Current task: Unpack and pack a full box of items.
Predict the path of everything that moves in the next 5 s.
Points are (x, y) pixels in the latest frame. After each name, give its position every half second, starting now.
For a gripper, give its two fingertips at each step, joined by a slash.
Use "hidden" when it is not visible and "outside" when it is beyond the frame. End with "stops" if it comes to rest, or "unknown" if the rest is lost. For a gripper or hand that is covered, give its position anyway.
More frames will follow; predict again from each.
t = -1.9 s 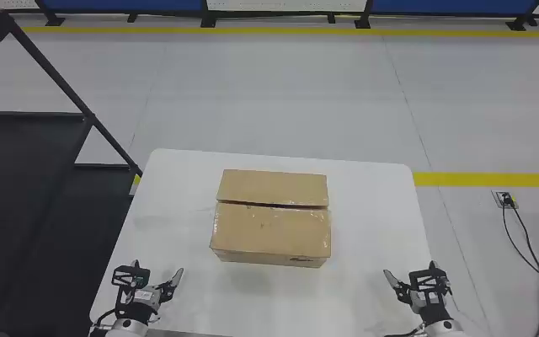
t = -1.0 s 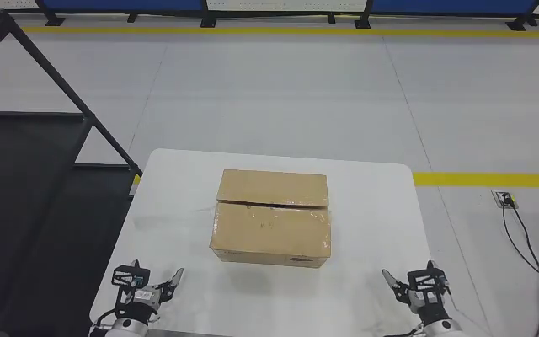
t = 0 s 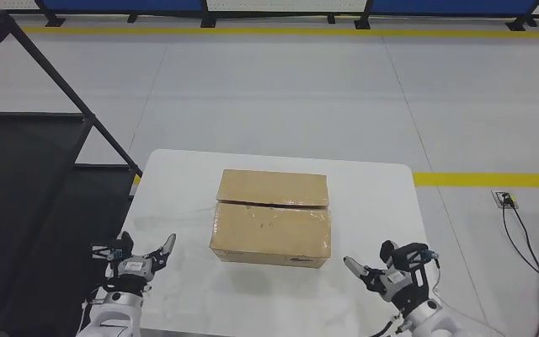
robot's left gripper: (122, 234)/(177, 235) (130, 225)/(177, 224) (129, 227)/(175, 222) (140, 225)/(186, 225) (160, 226)/(205, 242) (182, 240)/(221, 272) (184, 240)/(222, 271) (195, 244)/(233, 277) stops
robot's right gripper: (342, 261)/(386, 244) (323, 227)/(344, 218) (317, 217)/(335, 211) (330, 241)/(328, 222) (323, 300)/(321, 256) (324, 267)/(321, 250) (330, 249)/(322, 246) (324, 192)/(316, 220) (319, 151)/(315, 176) (315, 150)/(315, 174) (308, 120)/(316, 154)

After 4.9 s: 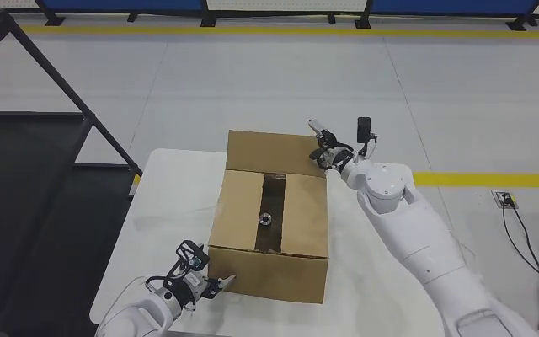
robot's left gripper: (198, 245)/(236, 278) (198, 245)/(236, 278) (198, 244)/(236, 278) (166, 236)/(206, 255) (169, 233)/(213, 241) (175, 234)/(218, 245) (170, 236)/(214, 247) (170, 238)/(217, 256) (181, 227)/(231, 250) (164, 222)/(214, 235) (132, 233)/(185, 238)
robot's right gripper: (311, 119)/(316, 153) (299, 135)/(314, 168) (290, 127)/(299, 158) (273, 140)/(276, 163) (264, 155)/(275, 179) (248, 175)/(271, 193) (238, 181)/(261, 203) (239, 161)/(251, 188) (224, 157)/(232, 183) (226, 164)/(232, 188) (266, 145)/(259, 169)

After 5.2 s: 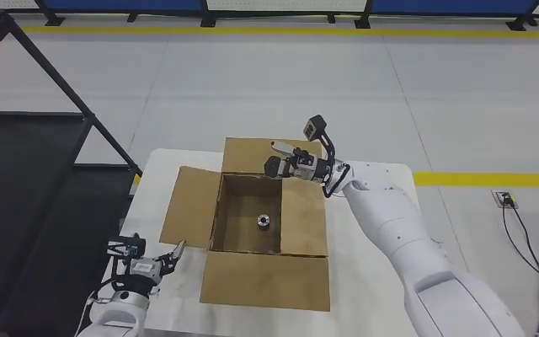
robot's left gripper: (132, 236)/(187, 242) (140, 239)/(193, 246) (138, 239)/(194, 248) (163, 245)/(221, 272) (204, 215)/(255, 249) (218, 223)/(264, 255) (264, 224)/(297, 239) (288, 229)/(316, 233) (311, 216)/(343, 239) (344, 223)/(382, 258) (349, 228)/(387, 262)
robot's right gripper: (274, 142)/(266, 166) (274, 144)/(268, 167) (276, 145)/(270, 167) (304, 139)/(288, 157) (365, 140)/(328, 152) (367, 145)/(331, 151) (465, 185)/(409, 171) (511, 203)/(447, 183) outside/(469, 179) outside/(500, 189) outside/(498, 187)

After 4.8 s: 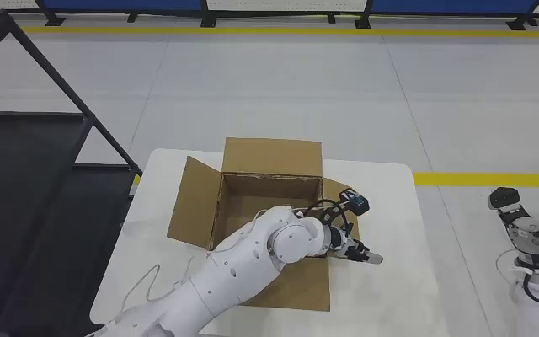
small spray can: hidden hidden (287, 215) (287, 215) (287, 215) (287, 215) (287, 215) (287, 216) (284, 212) (321, 210) (369, 209)
robot's left gripper: (347, 229)/(385, 263) (352, 220)/(390, 251) (302, 171)/(339, 199) (172, 178)/(195, 201) (107, 210)/(112, 222) (111, 211)/(109, 225) (119, 213)/(110, 216) (118, 213)/(106, 214) stops
robot's right gripper: outside/(499, 188) outside/(499, 186) (509, 167)/(475, 159) (395, 153)/(397, 144) (331, 191)/(347, 164) (283, 228)/(308, 191) (277, 231)/(302, 192) (276, 229)/(298, 196) (278, 214)/(285, 204) (278, 213)/(285, 201) (363, 179)/(378, 173)

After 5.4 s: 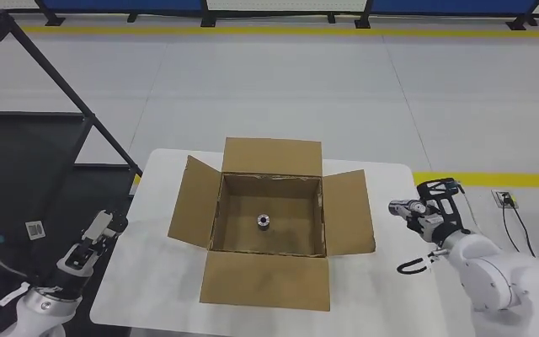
small spray can: (407, 208) (395, 220) (389, 226) (388, 228) hidden hidden (388, 228) stops
cylindrical metal coupling: (264, 222) (264, 222) (264, 222) (264, 222) (264, 222) (264, 222) (263, 221) (262, 213) (261, 205) (265, 198) (305, 187)
robot's right gripper: (401, 207)/(415, 204) (390, 221)/(403, 218) (381, 226)/(398, 221) (375, 229)/(404, 219) (374, 204)/(426, 186) (273, 224)/(302, 183) (252, 234)/(276, 199) (253, 230)/(272, 208) (256, 213)/(261, 207) (251, 197)/(256, 190) (289, 186)/(296, 180)

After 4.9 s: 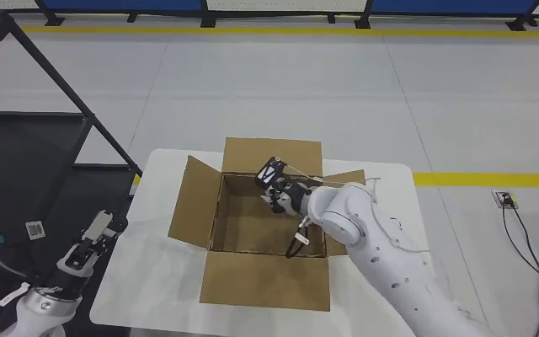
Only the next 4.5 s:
cylindrical metal coupling: (270, 194) (368, 196) (400, 252) (386, 255) (383, 258) (383, 258) hidden (383, 258) stops
robot's right gripper: (264, 195)/(270, 188) (396, 192)/(407, 190) (399, 254)/(407, 253) (382, 251)/(390, 249) (368, 259)/(404, 249) (357, 254)/(374, 241) (339, 250)/(357, 231) (364, 263)/(403, 240) (366, 260)/(406, 239) (370, 266)/(408, 248)

